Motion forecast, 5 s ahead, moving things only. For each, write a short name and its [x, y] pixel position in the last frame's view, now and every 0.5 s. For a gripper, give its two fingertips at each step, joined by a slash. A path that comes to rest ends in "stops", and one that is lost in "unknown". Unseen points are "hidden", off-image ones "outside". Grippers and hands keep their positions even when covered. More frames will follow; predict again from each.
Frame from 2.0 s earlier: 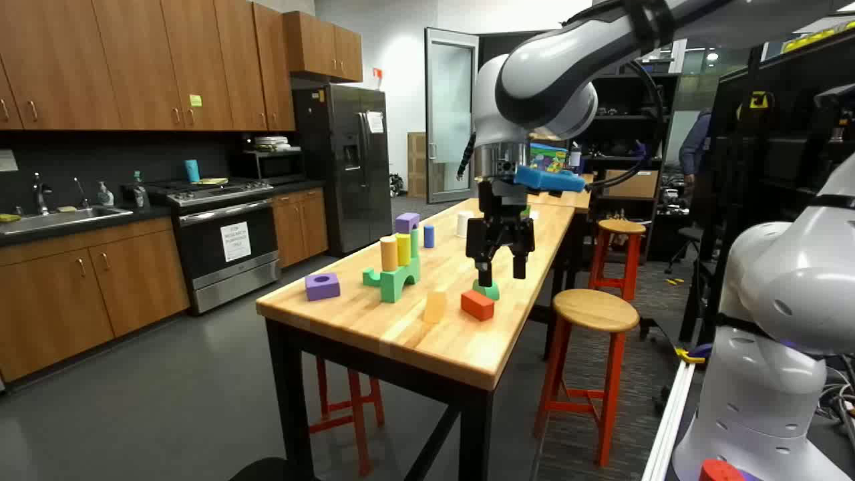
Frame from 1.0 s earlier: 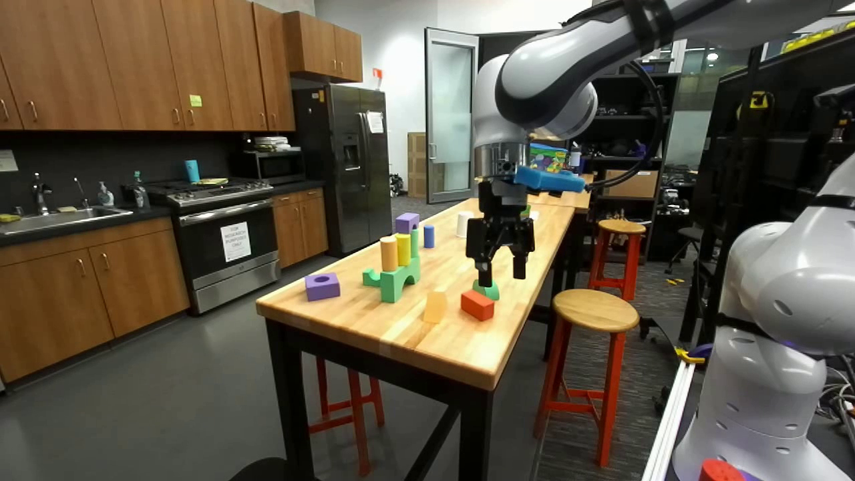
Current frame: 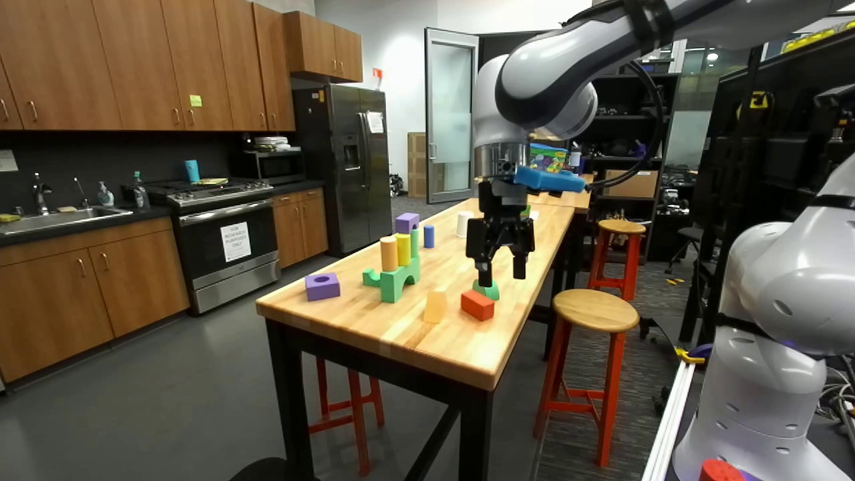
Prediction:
gripper: [516, 282]/[485, 290] [516, 282]/[485, 290] [516, 282]/[485, 290] [516, 282]/[485, 290] [514, 287]/[483, 295] [476, 288]/[445, 296] [445, 268]/[414, 275] [417, 259]/[386, 265] [380, 258]/[348, 266] [362, 264]/[331, 274] [346, 249]/[312, 257]

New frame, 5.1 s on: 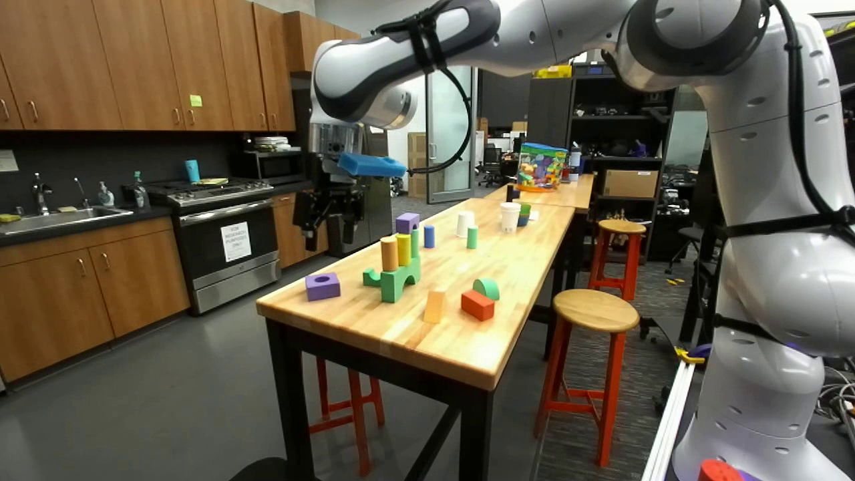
gripper: [346, 246]/[312, 252] [365, 241]/[336, 247] [367, 245]/[342, 252] [362, 246]/[336, 253] [350, 249]/[323, 257] [346, 249]/[318, 257] [344, 251]/[317, 260] [344, 247]/[320, 261] [353, 248]/[331, 262] [357, 241]/[336, 254] [362, 242]/[342, 255]

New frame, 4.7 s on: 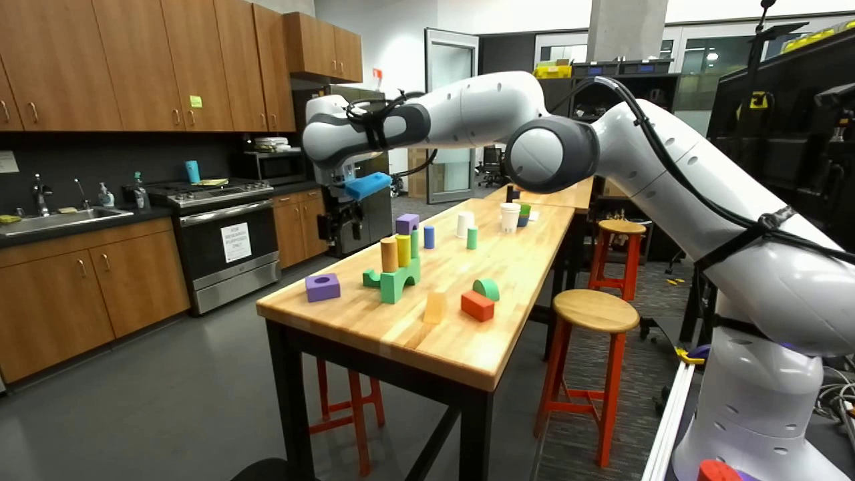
gripper: [357, 239]/[337, 253] [365, 243]/[347, 257] [371, 248]/[356, 261] [373, 252]/[359, 265] [375, 256]/[363, 269] [376, 257]/[364, 271] [372, 258]/[360, 272] stops

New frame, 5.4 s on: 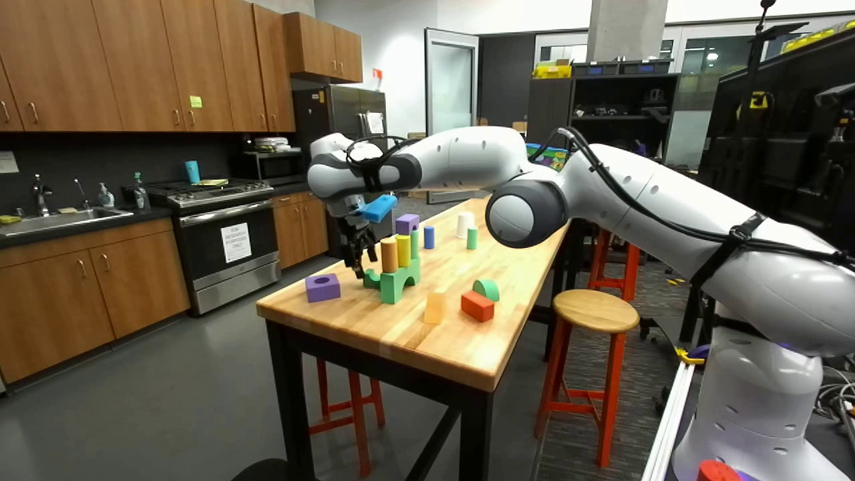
small green arch block: [374, 279] [374, 279] [374, 279] [374, 279] [374, 279] [375, 279] [376, 279] [377, 279] [374, 276] [363, 248] [352, 212]
gripper: [374, 261]/[363, 277] [374, 264]/[363, 280] [374, 266]/[362, 282] [374, 266]/[363, 282] [376, 266]/[364, 282] [379, 266]/[364, 282] [377, 271]/[364, 285] [374, 277]/[368, 284] [372, 275]/[366, 282] [358, 248]/[352, 254] [341, 208]/[335, 215]

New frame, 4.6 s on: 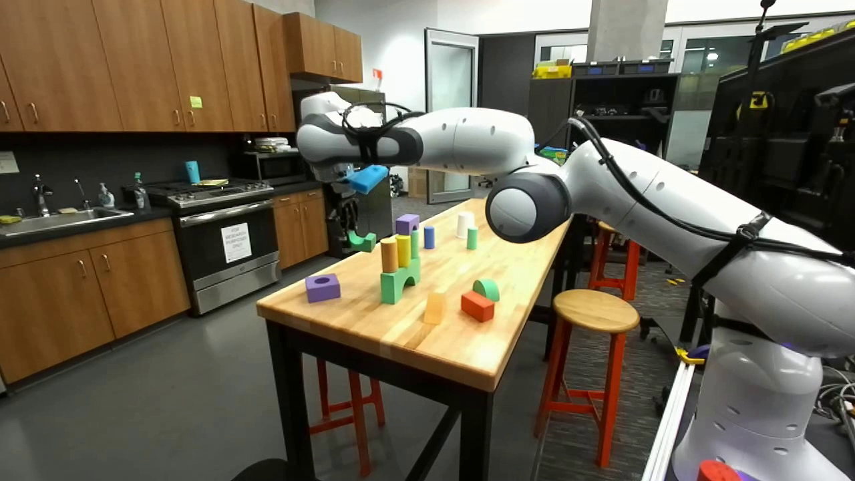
small green arch block: [361, 242] [350, 205] [357, 175] [373, 151] [394, 150] [415, 151] [423, 153] [431, 150] stops
gripper: [354, 240]/[348, 246] [339, 202]/[333, 209] [342, 167]/[335, 173] [363, 149]/[356, 153] [387, 147]/[379, 150] [409, 149]/[401, 152] [417, 153]/[409, 155] [429, 149]/[421, 151] stops

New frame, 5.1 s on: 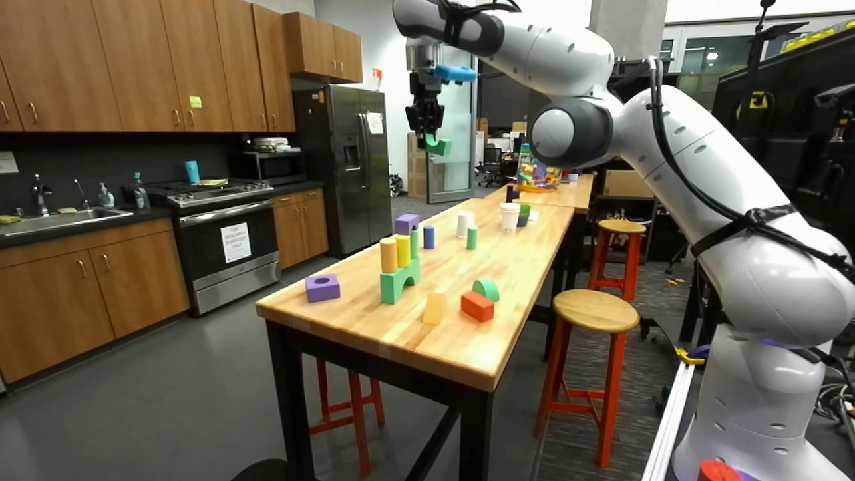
small green arch block: [437, 147] [454, 139] [471, 131] [477, 140] [474, 159] [471, 178] [464, 178] [457, 172] [458, 172] [478, 161] [498, 150]
gripper: [431, 146]/[424, 148] [451, 132]/[443, 134] [468, 127]/[461, 128] [478, 146]/[470, 149] [485, 177]/[476, 181] [474, 193]/[465, 195] [453, 181]/[448, 180] [450, 178]/[446, 177] [450, 178]/[446, 177] [455, 177]/[452, 176] [490, 158]/[488, 157]

